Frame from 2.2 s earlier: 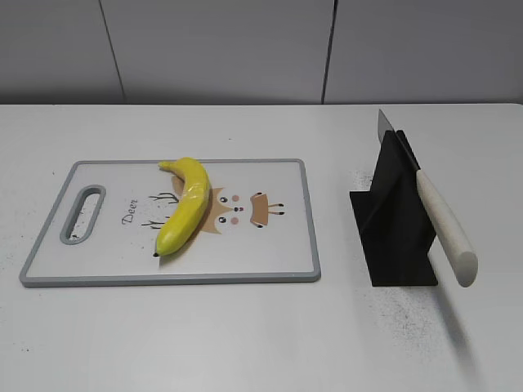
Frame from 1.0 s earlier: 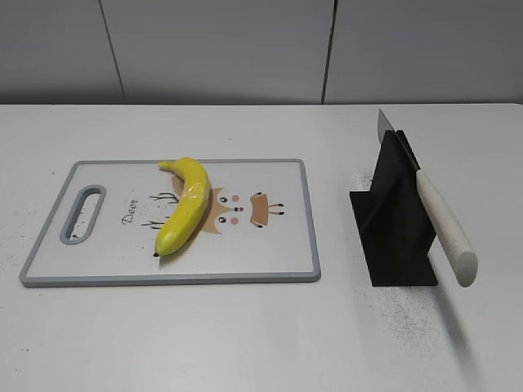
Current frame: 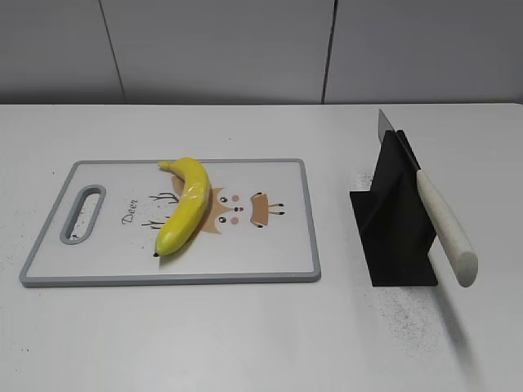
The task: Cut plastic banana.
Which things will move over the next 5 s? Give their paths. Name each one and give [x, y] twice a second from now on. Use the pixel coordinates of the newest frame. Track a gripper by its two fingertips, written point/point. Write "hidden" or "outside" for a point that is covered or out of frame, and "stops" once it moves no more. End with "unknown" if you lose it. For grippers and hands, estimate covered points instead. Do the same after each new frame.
knife with white handle: [425, 193] [425, 193] [425, 193] [425, 193] [425, 193] [425, 193] [427, 178] [429, 162] [428, 110] [410, 65] [363, 73]
robot's right gripper: outside outside outside [507, 213]/outside [426, 223]/[486, 219] [414, 254]/[461, 252] [430, 255]/[447, 255] [432, 223]/[449, 223] [431, 142]/[448, 141] [427, 102]/[443, 100] [398, 67]/[408, 60]

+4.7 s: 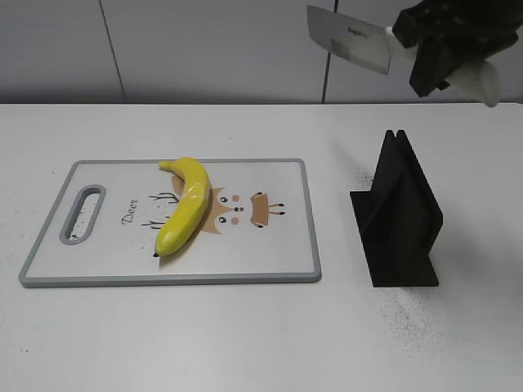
knife with white handle: [401, 55] [341, 84] [281, 113] [221, 142] [214, 137] [218, 132] [225, 162] [228, 176] [226, 164] [225, 152] [223, 109]
robot's left gripper: outside outside outside [90, 89]/[96, 129] [126, 138]/[127, 164] [131, 143]/[131, 144] [151, 179]/[151, 180] [158, 193]/[158, 194] [158, 193]/[158, 194] [153, 165]/[153, 166] [137, 117]/[137, 118]
robot's right gripper: [422, 88]/[437, 83] [371, 82]/[379, 74] [321, 124]/[324, 116] [295, 154]/[294, 145] [286, 153]/[286, 145] [283, 138]/[283, 129] [288, 189]/[289, 180] [289, 199]/[289, 190] [289, 200]/[289, 192] [287, 171]/[287, 163] [286, 126]/[287, 116]

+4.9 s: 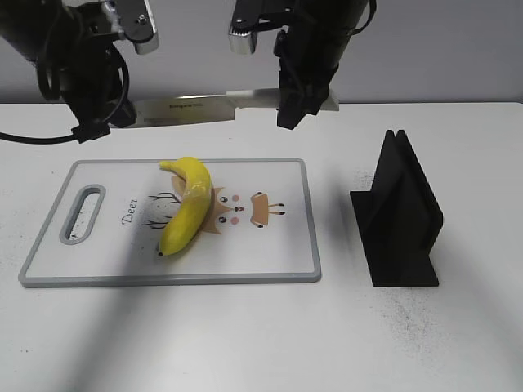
knife with white handle: [221, 108] [233, 113] [238, 109] [258, 56] [290, 25] [370, 48] [405, 76] [438, 105] [447, 121] [438, 126] [431, 137]
robot's left gripper: [138, 119]/[139, 119] [144, 83]/[154, 120] [112, 35]/[135, 80] outside/[4, 97] outside outside outside stops
robot's right gripper: [286, 126]/[287, 116] [285, 124]/[286, 116] [286, 123]/[289, 115] [289, 82]/[297, 77] [304, 51]/[316, 50] [381, 77]/[396, 75] [416, 110]/[433, 109] [444, 133]/[462, 132] [452, 148]/[470, 147] [445, 151]/[463, 150] [432, 169]/[449, 168]

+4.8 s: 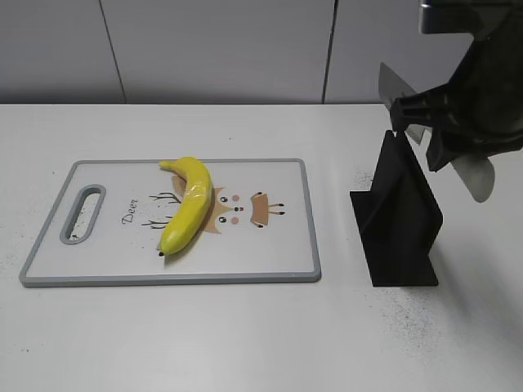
knife with white handle: [432, 130] [427, 153] [422, 176] [422, 185] stops
robot's right gripper: [436, 159]/[454, 158] [431, 189]/[448, 188] [424, 207]/[442, 206] [399, 180]/[465, 179] [483, 153]/outside outside outside stops

